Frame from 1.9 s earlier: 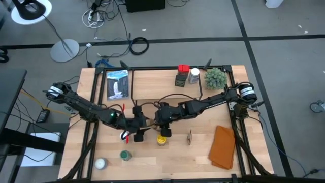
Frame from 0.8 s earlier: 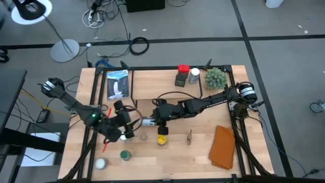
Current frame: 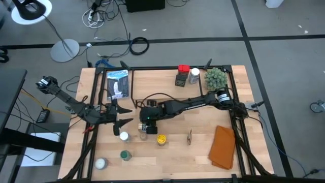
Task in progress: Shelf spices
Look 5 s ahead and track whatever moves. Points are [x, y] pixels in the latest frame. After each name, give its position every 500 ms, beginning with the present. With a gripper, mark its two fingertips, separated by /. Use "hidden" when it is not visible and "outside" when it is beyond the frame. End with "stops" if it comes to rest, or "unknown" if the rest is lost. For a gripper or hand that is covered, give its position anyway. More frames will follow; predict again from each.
tan-lidded spice jar: [144, 127] [145, 125] [145, 124] [145, 125] [145, 124] [145, 118] [159, 114] [172, 110] [165, 100] [155, 89] [149, 104]
robot's right gripper: [145, 121]/[145, 116] [145, 129]/[145, 118] [146, 127]/[145, 117] [149, 128]/[149, 118] [148, 127]/[149, 119] [146, 123]/[146, 114] [161, 120]/[163, 110] [177, 116]/[183, 107] [159, 107]/[164, 98] [153, 96]/[157, 87] [149, 109]/[151, 99]

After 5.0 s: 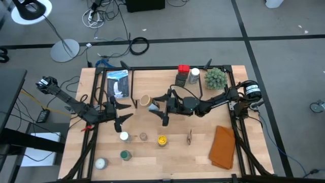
tan-lidded spice jar: [149, 104] [149, 104] [150, 104] [150, 104] [151, 103] [152, 96] [154, 88] stops
robot's left gripper: [131, 106]/[133, 113] [134, 101]/[135, 109] [145, 101]/[146, 110] [146, 101]/[147, 109] [146, 100]/[146, 108] [145, 93]/[147, 101] [145, 90]/[147, 97] [145, 90]/[147, 98] [145, 92]/[147, 100] stops
robot's right gripper: [149, 109]/[151, 99] [149, 110]/[151, 100] [149, 110]/[151, 100] [150, 111]/[151, 101] [150, 111]/[152, 100] [150, 99]/[153, 90] [152, 94]/[156, 85] [152, 93]/[157, 83] [154, 90]/[160, 78] [164, 96]/[167, 90] [163, 93]/[163, 93]

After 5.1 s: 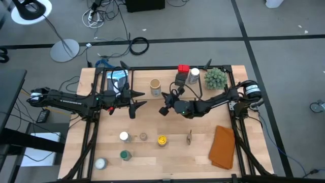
tan-lidded spice jar: [155, 87] [154, 87] [154, 85] [154, 85] [155, 85] [156, 82] [156, 81] [155, 78] stops
robot's left gripper: [145, 94]/[147, 101] [150, 98]/[151, 105] [150, 96]/[152, 103] [149, 94]/[151, 102] [151, 89]/[153, 96] [149, 82]/[152, 90] [154, 86]/[156, 93] [149, 82]/[152, 90] [148, 78]/[151, 86] [149, 72]/[152, 80] [145, 73]/[148, 80]
robot's right gripper: [162, 93]/[162, 92] [157, 95]/[157, 95] [157, 97]/[157, 97] [157, 97]/[157, 97] [161, 90]/[161, 90] [157, 94]/[157, 94] [164, 82]/[164, 82] [156, 92]/[156, 92] [159, 94]/[159, 94] [177, 81]/[177, 81] [161, 69]/[161, 69]

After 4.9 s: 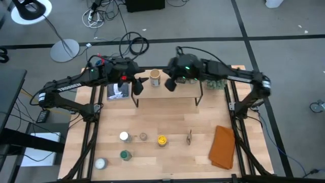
robot's left gripper: [145, 71]/[148, 78] [148, 77]/[151, 84] [149, 76]/[152, 83] [146, 74]/[150, 81] [144, 72]/[148, 79] [145, 67]/[150, 73] [144, 65]/[148, 72] [143, 68]/[147, 74] stops
robot's right gripper: [163, 70]/[163, 70] [160, 64]/[160, 64] [160, 72]/[160, 72] [159, 79]/[159, 79] [158, 82]/[158, 82] [155, 79]/[155, 79] [155, 74]/[155, 74] [158, 70]/[158, 70] [164, 63]/[164, 63] [162, 70]/[162, 70] [164, 74]/[164, 74]

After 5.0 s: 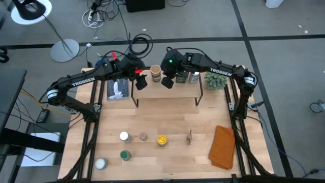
robot's left gripper: [143, 68]/[147, 75] [142, 69]/[146, 76] [143, 69]/[146, 75] [143, 70]/[147, 76] [142, 75]/[145, 82] [141, 81]/[144, 88] [143, 78]/[146, 85] [144, 81]/[147, 88] [145, 84]/[148, 91] [145, 84]/[148, 90] [143, 85]/[146, 92]
robot's right gripper: [164, 74]/[164, 74] [160, 79]/[160, 79] [157, 75]/[157, 75] [156, 78]/[156, 78] [162, 88]/[162, 88] [169, 105]/[169, 105] [170, 112]/[170, 112] [170, 112]/[170, 112] [170, 112]/[170, 112] [170, 112]/[170, 112] [178, 112]/[178, 112]

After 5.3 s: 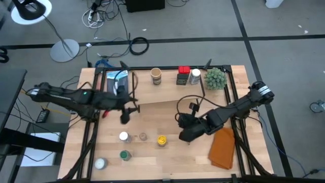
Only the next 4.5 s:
yellow-lidded spice jar: [162, 141] [162, 141] [162, 141] [162, 141] hidden hidden hidden hidden hidden [161, 86]
robot's left gripper: [139, 100]/[141, 108] [135, 114]/[135, 123] [136, 116]/[135, 124] [137, 120]/[136, 128] [138, 124]/[137, 132] [138, 126]/[136, 134] [137, 126]/[135, 134] [130, 122]/[127, 130] stops
robot's right gripper: [179, 120]/[179, 120] [170, 136]/[170, 136] [162, 141]/[162, 135] [160, 143]/[160, 133] [156, 147]/[155, 137] [163, 146]/[161, 136] [161, 143]/[160, 135] [159, 128]/[158, 120] [159, 96]/[160, 88] [160, 86]/[162, 79]

